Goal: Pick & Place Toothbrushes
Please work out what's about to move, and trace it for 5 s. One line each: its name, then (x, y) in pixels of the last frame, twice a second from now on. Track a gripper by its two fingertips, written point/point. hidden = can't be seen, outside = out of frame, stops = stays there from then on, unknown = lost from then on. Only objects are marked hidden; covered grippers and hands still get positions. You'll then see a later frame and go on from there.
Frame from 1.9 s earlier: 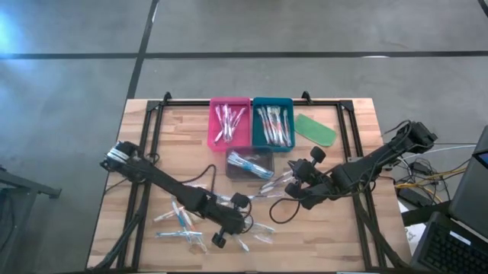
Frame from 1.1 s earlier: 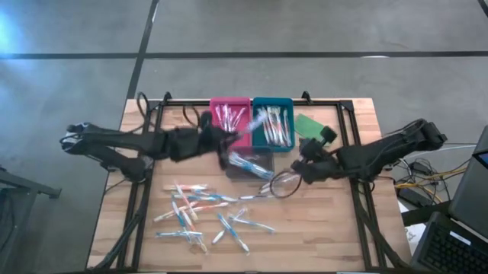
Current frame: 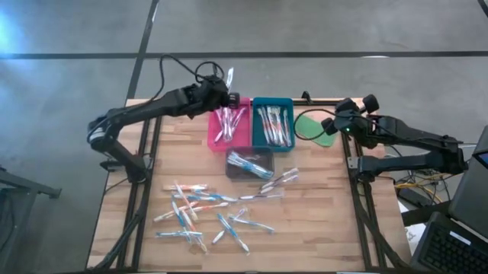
wrapped purple toothbrush: (229, 89) hidden hidden (227, 122) stops
robot's left gripper: (225, 94)/(227, 95) (230, 114)/(232, 114) (229, 123)/(231, 124) (227, 126)/(229, 126) (227, 128)/(230, 129) (227, 123)/(236, 126) (223, 114)/(232, 118) (222, 112)/(230, 116) (223, 148)/(223, 158) (205, 186)/(198, 195) (186, 192)/(180, 199)
robot's right gripper: (339, 102)/(339, 102) (338, 107)/(338, 107) (338, 107)/(338, 107) (337, 107)/(337, 107) (337, 107)/(337, 107) (337, 108)/(337, 108) (336, 108)/(336, 108) (336, 108)/(336, 108) (335, 107)/(335, 107) (327, 115)/(327, 115) (327, 118)/(327, 118)

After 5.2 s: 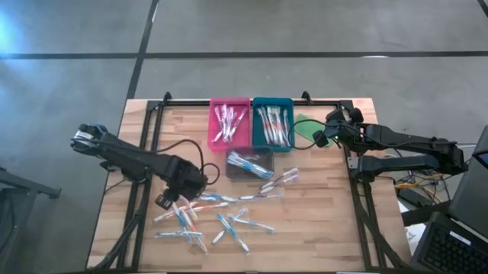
wrapped orange toothbrush: (186, 201) (186, 201) (188, 202) (193, 198) (199, 194) (215, 186) (239, 168) (247, 153) (248, 151) (252, 149) (254, 149)
robot's left gripper: (182, 190)/(177, 196) (184, 187)/(178, 193) (186, 186)/(182, 192) (185, 188)/(183, 190) (186, 190)/(186, 190) (204, 184)/(204, 184) (235, 169)/(235, 169) (253, 154)/(253, 154) (251, 150)/(251, 150) stops
robot's right gripper: (327, 119)/(327, 119) (326, 118)/(326, 118) (326, 118)/(326, 118) (326, 118)/(326, 118) (326, 118)/(326, 118) (325, 120)/(325, 120) (296, 141)/(296, 141) (287, 155)/(287, 155) (275, 162)/(275, 156) (260, 164)/(260, 152) (256, 157)/(257, 147)

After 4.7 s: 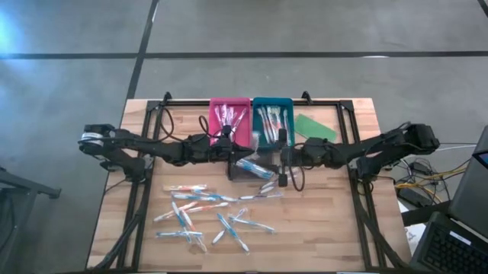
wrapped orange toothbrush: (254, 148) (254, 149) (255, 151) (256, 149) (252, 146) (253, 140) (265, 126) (271, 123) (278, 119) (284, 115) (282, 120)
robot's left gripper: (254, 150)/(254, 150) (254, 150)/(254, 150) (255, 149)/(255, 149) (257, 150)/(257, 150) (256, 150)/(257, 154) (256, 145)/(257, 157) (252, 140)/(254, 151) (251, 138)/(253, 149) (250, 141)/(252, 152) (247, 145)/(248, 155) (247, 145)/(248, 155)
robot's right gripper: (256, 163)/(256, 151) (256, 152)/(257, 144) (256, 150)/(257, 144) (256, 147)/(256, 145) (256, 146)/(256, 146) (257, 143)/(257, 143) (268, 130)/(268, 130) (277, 104)/(277, 104) (280, 105)/(280, 105) (285, 116)/(286, 116) (286, 121)/(286, 121)

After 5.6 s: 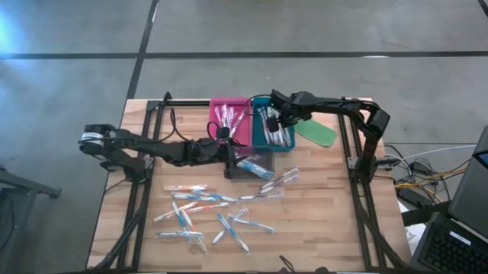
robot's left gripper: (247, 145)/(248, 155) (247, 145)/(248, 155) (247, 145)/(248, 155) (249, 153)/(249, 163) (248, 171)/(246, 181) (251, 183)/(249, 193) (256, 193)/(255, 203) (252, 191)/(252, 200) (251, 192)/(251, 201) (252, 196)/(252, 198) (255, 194)/(255, 195)
robot's right gripper: (284, 124)/(284, 124) (282, 125)/(284, 124) (282, 121)/(287, 118) (283, 128)/(289, 123) (287, 131)/(292, 124) (284, 132)/(289, 124) (284, 141)/(287, 134) stops

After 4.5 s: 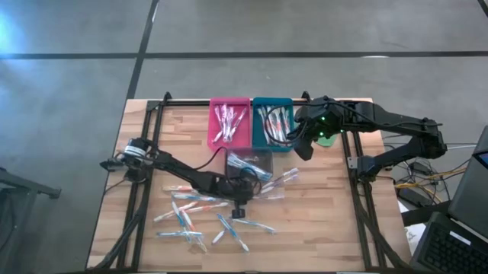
wrapped purple toothbrush: (262, 197) (266, 196) (247, 146) (241, 134) (235, 121) (230, 112) (230, 119) (230, 123) stops
robot's left gripper: (252, 196)/(252, 198) (255, 194)/(255, 195) (245, 144)/(245, 145) (217, 103)/(218, 104) (219, 108)/(220, 108) (223, 118)/(224, 118) (224, 126)/(225, 126) (222, 125)/(226, 126) (222, 122)/(229, 125) (225, 115)/(232, 120) (232, 127)/(236, 137)

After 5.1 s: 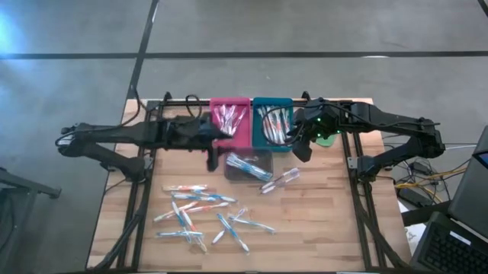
wrapped orange toothbrush: (186, 187) (186, 187) (186, 187) (186, 187) (186, 187) (186, 187) (186, 187) (202, 182) (221, 176) (239, 171) (251, 173)
robot's left gripper: (233, 137)/(235, 147) (217, 181)/(215, 191) (191, 176)/(190, 187) (187, 178)/(187, 187) (190, 183)/(189, 191) (189, 185)/(189, 191) (194, 187)/(194, 187) (199, 171)/(199, 171) (229, 173)/(228, 174) (239, 175)/(239, 175) (253, 178)/(252, 178)
robot's right gripper: (285, 141)/(287, 136) (286, 141)/(287, 137) (286, 140)/(287, 138) (286, 140)/(287, 137) (286, 141)/(287, 137) (285, 141)/(287, 136) (285, 141)/(287, 136) (286, 140)/(287, 138) (290, 155)/(290, 154) (290, 174)/(290, 172) (277, 185)/(278, 182)

